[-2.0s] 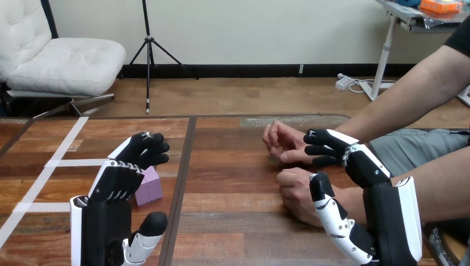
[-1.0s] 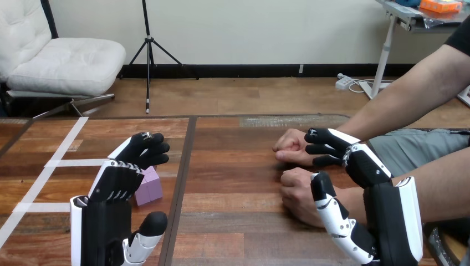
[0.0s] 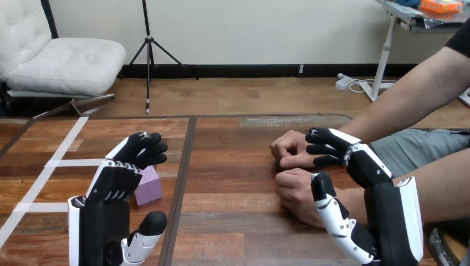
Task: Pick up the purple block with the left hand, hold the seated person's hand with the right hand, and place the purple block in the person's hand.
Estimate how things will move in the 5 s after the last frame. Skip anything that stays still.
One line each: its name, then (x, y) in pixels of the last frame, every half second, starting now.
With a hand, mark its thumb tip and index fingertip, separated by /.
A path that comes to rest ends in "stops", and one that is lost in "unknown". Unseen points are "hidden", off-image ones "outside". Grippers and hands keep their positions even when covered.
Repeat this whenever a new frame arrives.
left robot hand: (159, 215)/(158, 137) (174, 212)/(160, 133) (183, 207)/(157, 125) (182, 198)/(144, 112) (180, 192)/(133, 102) (175, 187)/(124, 97) (175, 187)/(125, 102) (179, 185)/(133, 107) (181, 183)/(138, 108) (182, 180)/(143, 108) (183, 176)/(147, 109)

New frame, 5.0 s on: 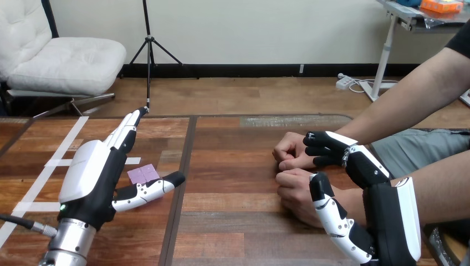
left robot hand: (183, 176)/(147, 109) (184, 176)/(148, 109) (182, 178)/(146, 110) (180, 180)/(145, 113) (179, 185)/(145, 117) (178, 188)/(147, 120) (178, 188)/(148, 122) (178, 188)/(150, 124) (179, 190)/(151, 128) (179, 190)/(153, 131) (178, 190)/(152, 132)

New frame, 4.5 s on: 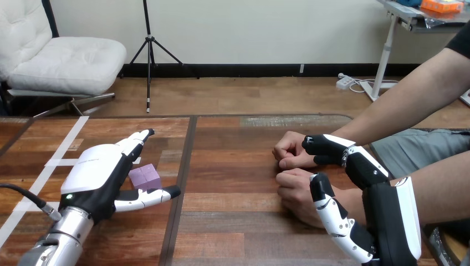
left robot hand: (179, 190)/(153, 131) (178, 190)/(152, 132) (179, 193)/(151, 136) (180, 194)/(154, 138) (182, 196)/(156, 140) (182, 196)/(155, 139) (180, 195)/(153, 139) (180, 193)/(155, 142) (178, 194)/(156, 147) stops

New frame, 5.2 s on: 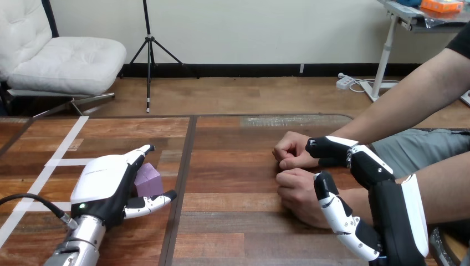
purple block: (148, 182) (148, 182) (148, 182) (148, 183) (148, 187) (147, 193) (147, 195) stops
left robot hand: (175, 193)/(154, 147) (178, 195)/(156, 147) (178, 194)/(156, 146) (179, 194)/(159, 149) (175, 194)/(160, 155) (168, 193)/(160, 162) (166, 193)/(158, 165) stops

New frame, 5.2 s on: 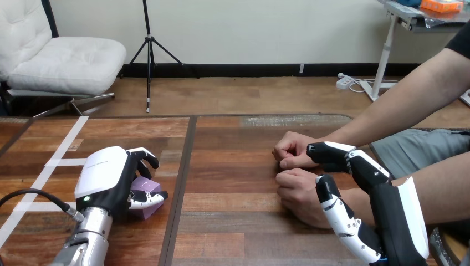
purple block: (146, 198) (147, 198) (149, 198) (149, 198) (151, 196) (158, 193) (162, 191) (165, 191) (169, 191) (173, 190) (175, 189)
left robot hand: (167, 194)/(157, 166) (168, 194)/(158, 167) (170, 194)/(161, 167) (170, 193)/(160, 167) (172, 192)/(162, 165) (178, 188)/(166, 161) (182, 186)/(168, 159) (185, 185)/(170, 158) (188, 184)/(172, 158) (191, 183)/(174, 157) (193, 182)/(176, 156)

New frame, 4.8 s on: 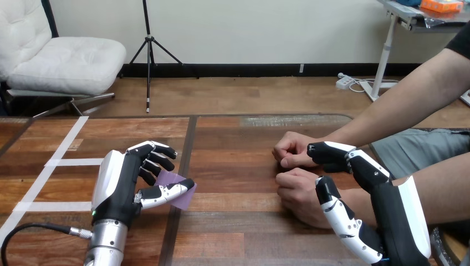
purple block: (175, 190) (176, 189) (177, 189) (178, 188) (179, 185) (181, 181) (182, 182) (185, 182) (193, 182) (198, 184) (201, 182)
left robot hand: (192, 182)/(175, 156) (193, 182)/(176, 156) (194, 182)/(176, 155) (195, 181)/(177, 155) (197, 178)/(178, 151) (198, 175)/(180, 146) (199, 175)/(180, 146) (201, 175)/(181, 146) (209, 175)/(188, 145) (216, 174)/(195, 144) (220, 172)/(198, 140)
right robot hand: (323, 179)/(308, 150) (323, 179)/(312, 147) (323, 180)/(316, 144) (323, 180)/(319, 140) (323, 182)/(327, 137) (324, 185)/(334, 134) (321, 190)/(336, 133) (322, 197)/(337, 130) (329, 211)/(341, 135) (344, 226)/(346, 148) (358, 228)/(351, 149)

